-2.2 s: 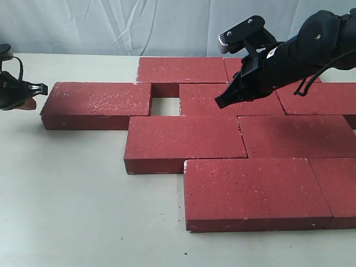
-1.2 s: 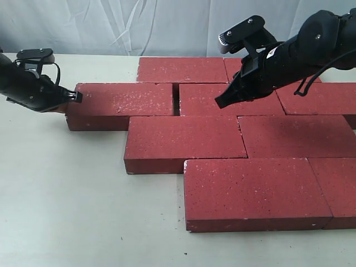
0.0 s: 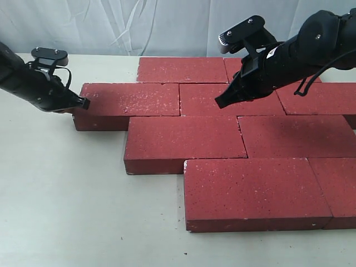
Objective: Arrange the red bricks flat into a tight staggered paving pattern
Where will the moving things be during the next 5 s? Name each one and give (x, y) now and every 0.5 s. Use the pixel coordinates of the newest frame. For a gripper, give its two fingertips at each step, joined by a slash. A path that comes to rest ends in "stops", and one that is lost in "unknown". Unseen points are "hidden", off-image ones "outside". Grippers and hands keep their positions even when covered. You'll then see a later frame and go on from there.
robot's left gripper: (76, 110)/(76, 110) (71, 105)/(71, 105) (69, 96)/(70, 96) (87, 74)/(87, 74) (54, 21)/(55, 21) outside outside outside outside outside outside
robot's right gripper: (232, 93)/(232, 93) (231, 93)/(231, 93) (204, 94)/(204, 94) (288, 86)/(288, 86) (355, 49)/(355, 49) outside outside outside outside outside outside

